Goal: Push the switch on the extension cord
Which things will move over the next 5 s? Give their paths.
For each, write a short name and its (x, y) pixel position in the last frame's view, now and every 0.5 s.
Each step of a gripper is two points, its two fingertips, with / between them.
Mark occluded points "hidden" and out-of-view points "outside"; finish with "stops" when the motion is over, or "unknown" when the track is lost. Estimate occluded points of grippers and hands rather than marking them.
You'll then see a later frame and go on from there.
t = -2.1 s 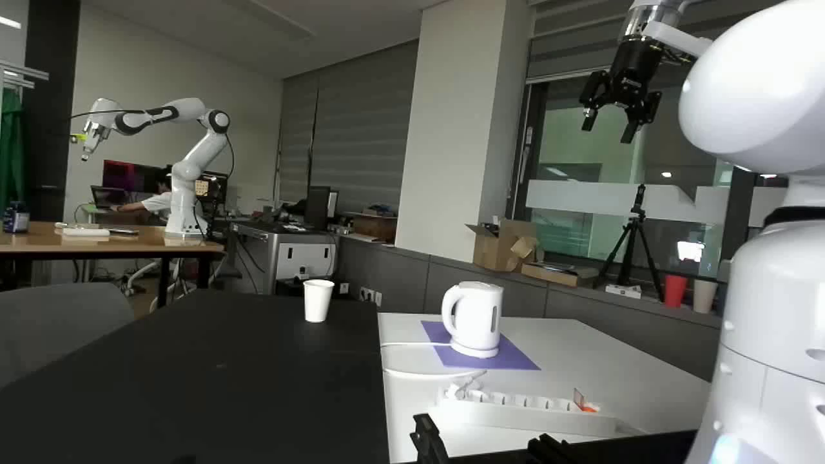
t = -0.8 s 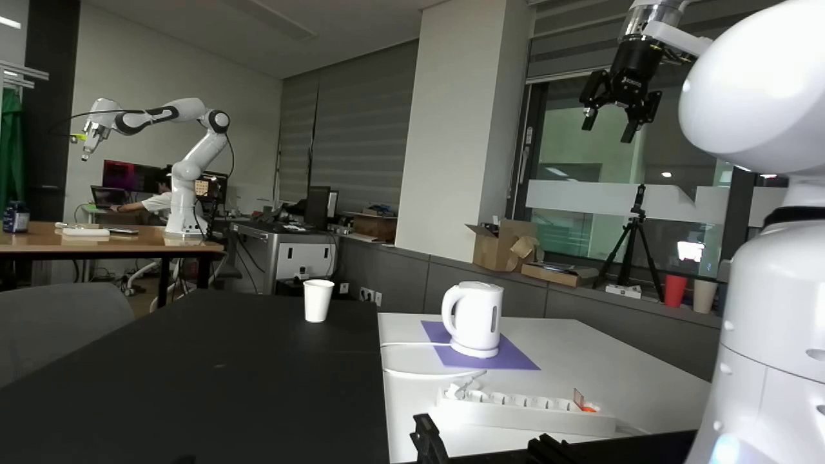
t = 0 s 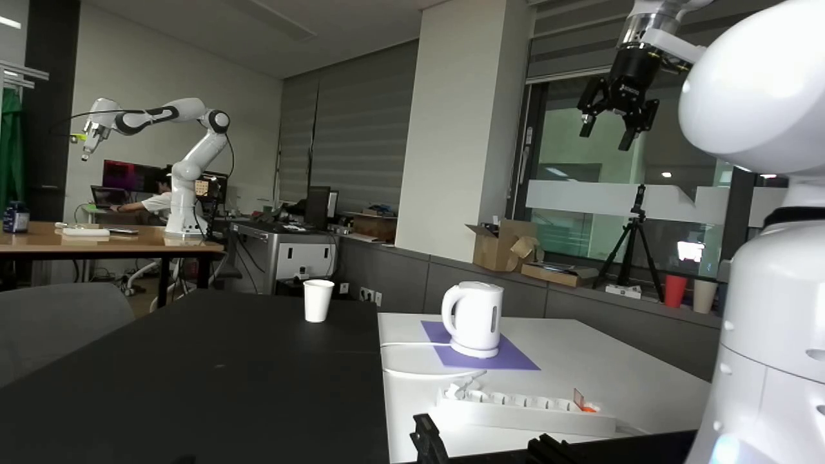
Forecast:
gripper: (622, 149)/(586, 137) (609, 184)/(588, 176) (601, 207)/(600, 207) (601, 227)/(601, 227) (602, 234)/(602, 234) (602, 234)/(602, 234) (604, 266)/(604, 266) (602, 307)/(602, 307) (596, 332)/(596, 332) (598, 349)/(597, 348) (598, 348)/(597, 348)

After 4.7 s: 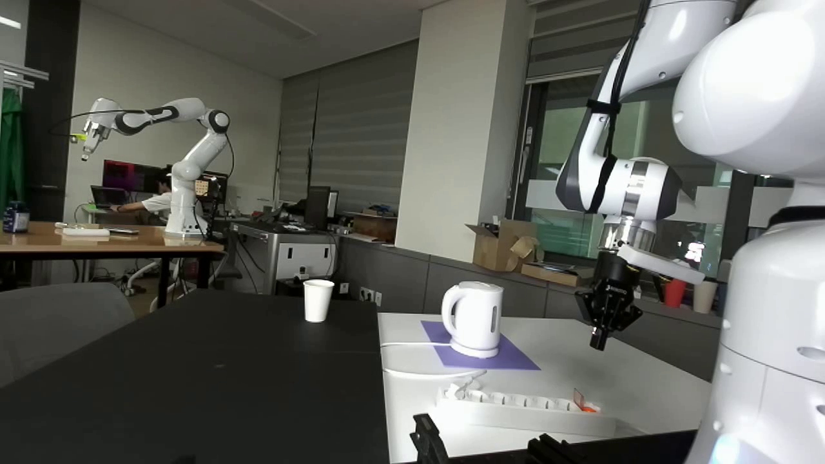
gripper: (598, 348)/(597, 348) (598, 349)/(598, 349) (603, 359)/(603, 359) (605, 382)/(605, 382) (603, 399)/(603, 399) (596, 407)/(595, 407) (593, 409)/(592, 409) (593, 410)/(592, 410) (590, 409)/(589, 409) (586, 405)/(585, 405) (572, 373)/(571, 373)

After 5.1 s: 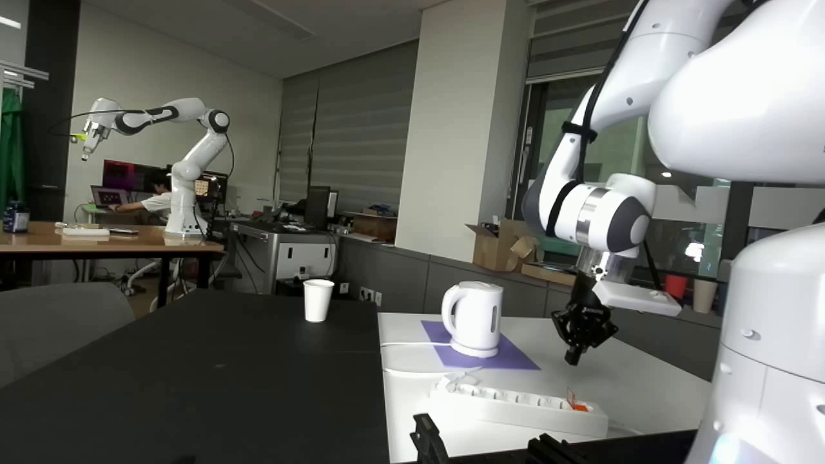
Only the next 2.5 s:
gripper: (572, 362)/(572, 362) (603, 354)/(581, 353) (632, 354)/(593, 354) (636, 351)/(600, 350) (632, 325)/(598, 323) (630, 312)/(595, 309)

